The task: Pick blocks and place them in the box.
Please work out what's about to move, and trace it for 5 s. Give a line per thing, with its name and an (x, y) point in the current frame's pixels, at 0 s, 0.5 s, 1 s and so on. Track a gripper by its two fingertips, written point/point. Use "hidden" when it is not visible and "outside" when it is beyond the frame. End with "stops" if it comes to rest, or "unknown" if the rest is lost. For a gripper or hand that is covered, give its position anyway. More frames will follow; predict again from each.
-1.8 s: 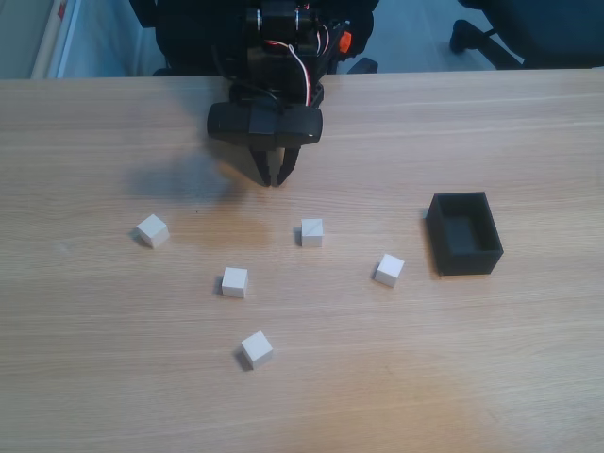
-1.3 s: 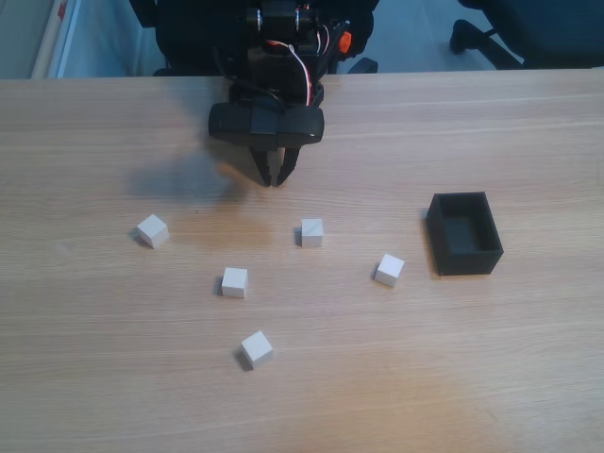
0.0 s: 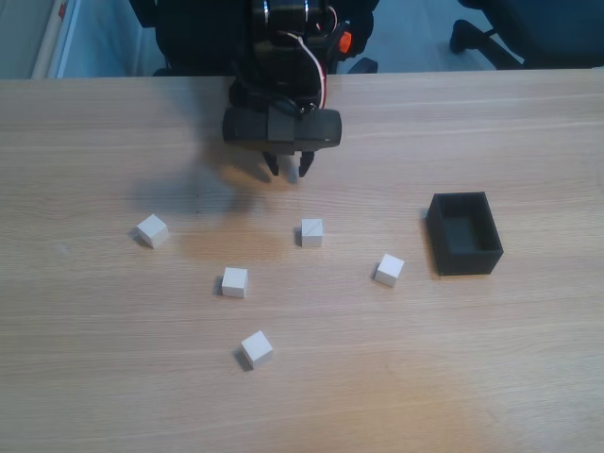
white cube: (311, 232) (311, 232) (312, 232) (312, 232) (306, 232) (315, 226) (373, 216) (438, 208) (479, 197) (470, 230) (466, 239)
gripper: (283, 180)/(297, 180) (299, 200)/(335, 201) (307, 226)/(344, 227) (306, 237)/(341, 238) (301, 245)/(319, 246) (305, 242)/(316, 242) (366, 230)/(377, 228) (437, 222)/(449, 220) (478, 205)/(490, 202) (470, 208)/(502, 202) (379, 192)/(386, 192)

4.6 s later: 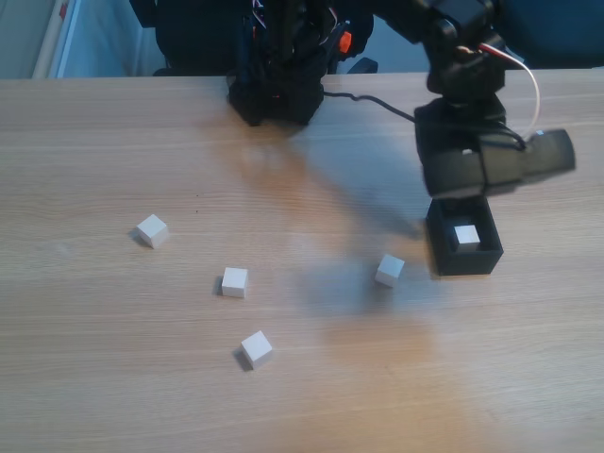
white cube: (389, 270) (389, 270) (389, 270) (389, 270) (389, 270) (389, 270) (389, 268) (391, 261) (417, 227) (440, 212) (450, 220)
gripper: (463, 209)/(483, 205) (364, 189)/(376, 189) (367, 219)/(402, 220) (369, 243)/(403, 249) (388, 255)/(422, 260) (387, 267)/(421, 273) (381, 272)/(404, 277) (387, 272)/(398, 274) (407, 230)/(419, 229) (470, 205)/(482, 202) (482, 196)/(503, 191)

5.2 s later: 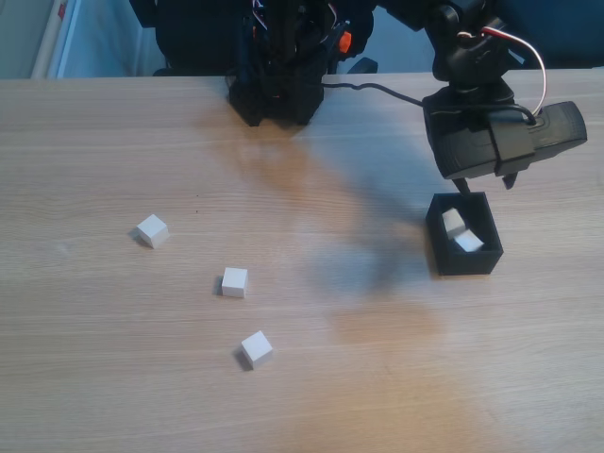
white cube: (235, 282) (235, 282) (235, 282) (235, 282) (235, 282) (234, 282) (232, 282) (253, 273) (312, 251) (384, 222) (454, 199)
gripper: (479, 197)/(507, 190) (387, 204)/(387, 204) (280, 189)/(281, 189) (250, 221)/(276, 227) (225, 250)/(266, 263) (220, 274)/(264, 287) (213, 285)/(254, 298) (211, 289)/(226, 293) (251, 282)/(263, 284) (387, 231)/(398, 227) (453, 211)/(465, 206)

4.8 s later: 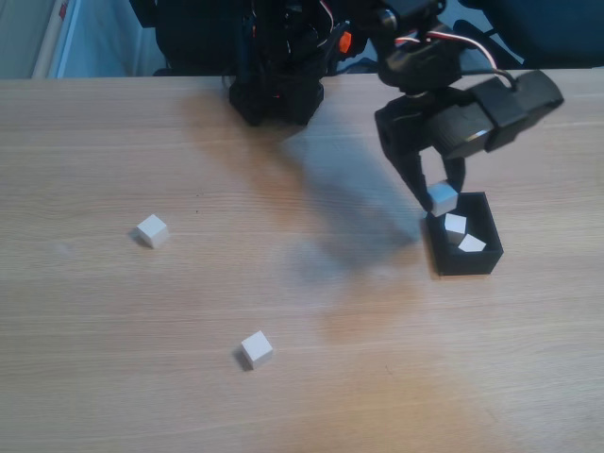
white cube: (442, 198) (474, 199) (469, 238) (457, 248) stops
gripper: (439, 211)/(450, 206) (470, 210)/(481, 206) (470, 210)/(492, 203) (369, 217)/(369, 217) (303, 226)/(324, 228) (278, 267)/(315, 273) (272, 292)/(293, 298) (285, 310)/(304, 313) (251, 331)/(292, 340) (244, 352)/(287, 361) (241, 358)/(263, 363)

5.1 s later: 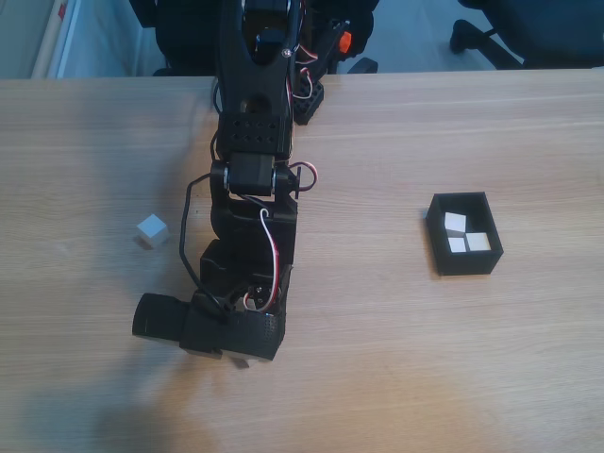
white cube: (252, 348) (256, 347) (283, 300) (365, 235) (438, 192) (466, 198) (458, 215) stops
gripper: (241, 357)/(263, 362) (243, 357)/(264, 362) (272, 309)/(294, 313) (350, 246)/(372, 245) (435, 191)/(456, 186) (464, 202)/(485, 197) (445, 205)/(483, 198) (336, 216)/(336, 216) (217, 192)/(227, 200) (189, 196)/(207, 215) (155, 212)/(174, 232)

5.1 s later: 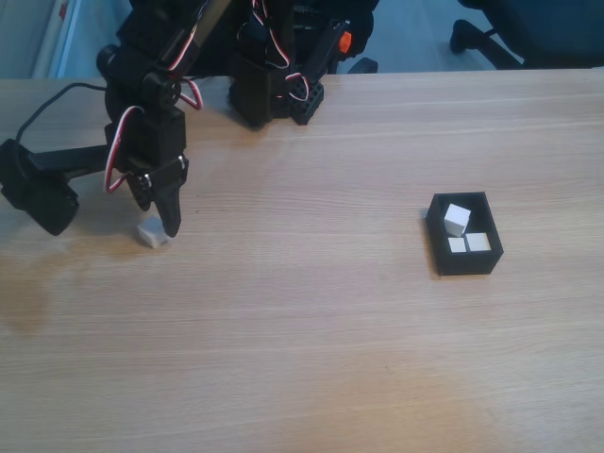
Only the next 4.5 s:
white cube: (153, 231) (153, 231) (153, 231) (162, 229) (185, 227) (319, 204) (456, 176) (475, 209) (477, 228) (477, 232)
gripper: (150, 217)/(169, 237) (146, 230)/(166, 249) (149, 232)/(166, 249) (150, 231)/(158, 238) (178, 231)/(186, 236) (353, 201)/(366, 201) (449, 177)/(461, 174) (480, 211)/(492, 208) (478, 219)/(500, 215) (378, 182)/(378, 182)

